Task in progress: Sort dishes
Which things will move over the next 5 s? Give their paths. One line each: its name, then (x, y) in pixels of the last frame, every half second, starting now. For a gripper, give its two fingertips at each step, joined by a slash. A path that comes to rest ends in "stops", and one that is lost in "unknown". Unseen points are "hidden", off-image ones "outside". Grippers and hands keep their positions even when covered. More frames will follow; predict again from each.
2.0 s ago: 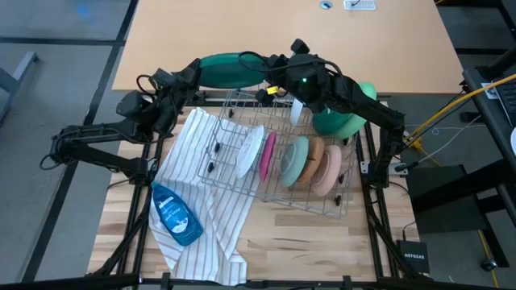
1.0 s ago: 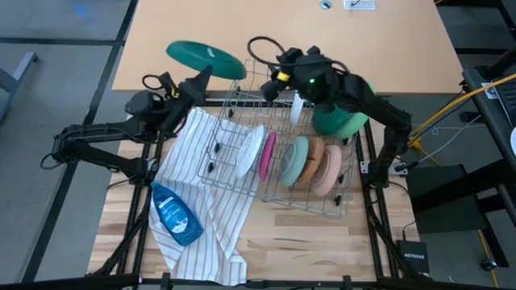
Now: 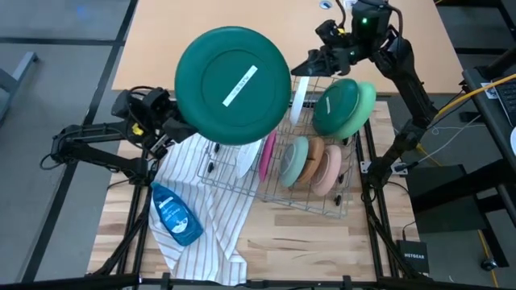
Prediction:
dark green plate: (233, 85) (234, 86) (238, 81) (245, 71) (246, 52) (265, 47) (273, 57) (270, 73) (270, 79) (270, 80) (272, 84)
robot's left gripper: (198, 129)/(198, 129) (197, 129)/(197, 129) (197, 130)/(197, 130) (198, 125)/(198, 126) (214, 93)/(208, 103) (232, 99)/(229, 106) (236, 107)/(237, 114) (236, 109)/(237, 115) (236, 109)/(237, 116) (236, 113)/(237, 119) (236, 114)/(237, 121)
robot's right gripper: (295, 74)/(292, 73) (294, 86)/(287, 84) (291, 100)/(284, 96) (293, 98)/(292, 98) (284, 78)/(284, 77) (282, 41)/(282, 41) (275, 71)/(275, 71) (263, 85)/(263, 85) (265, 82)/(265, 82) (262, 85)/(262, 85) (269, 94)/(270, 95)

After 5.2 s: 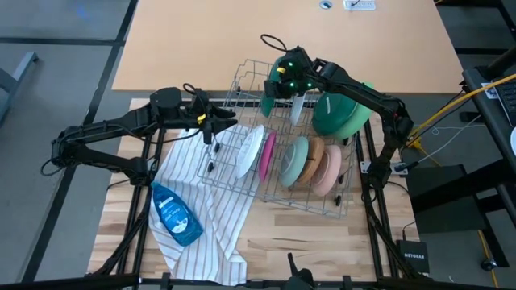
robot's left gripper: (236, 115)/(237, 121) (236, 115)/(237, 121) (228, 110)/(229, 117) (196, 102)/(199, 110) (191, 129)/(192, 136) (206, 141)/(205, 148) (202, 144)/(202, 150) (192, 143)/(193, 150) (190, 146)/(190, 152) (187, 154)/(189, 159) (186, 151)/(189, 156)
robot's right gripper: (268, 94)/(269, 94) (266, 97)/(271, 97) (281, 87)/(288, 88) (308, 81)/(315, 79) (329, 121)/(336, 116) (310, 157)/(314, 153) (332, 149)/(334, 145) (340, 147)/(341, 144) (340, 152)/(342, 150) (340, 165)/(342, 163) (340, 157)/(342, 154)

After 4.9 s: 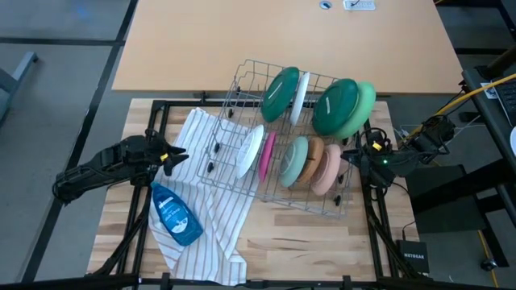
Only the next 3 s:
robot's right gripper: (340, 157)/(342, 153) (341, 179)/(340, 172) (352, 194)/(346, 185) (364, 202)/(355, 195) (350, 204)/(342, 198) (344, 206)/(338, 200) (341, 202)/(335, 195)

